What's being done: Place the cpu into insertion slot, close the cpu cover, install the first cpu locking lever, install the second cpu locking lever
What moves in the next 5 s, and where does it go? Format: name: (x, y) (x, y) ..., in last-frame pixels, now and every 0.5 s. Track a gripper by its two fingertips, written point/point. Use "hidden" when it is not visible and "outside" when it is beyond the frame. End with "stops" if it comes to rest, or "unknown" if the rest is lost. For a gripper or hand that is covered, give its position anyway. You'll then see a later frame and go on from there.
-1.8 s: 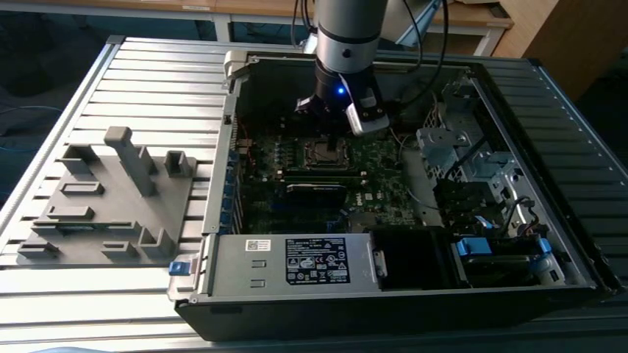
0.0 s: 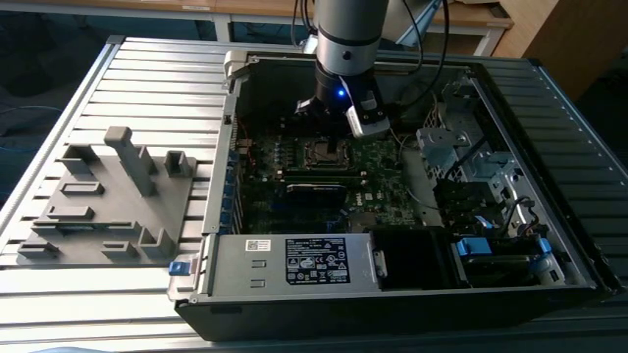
gripper: (333, 152)/(333, 152) (332, 153)/(332, 153) (332, 154)/(332, 154) (331, 156)/(330, 156) (330, 157)/(330, 157) (326, 158)/(326, 158) (323, 159)/(322, 159) (321, 162)/(321, 162) stops

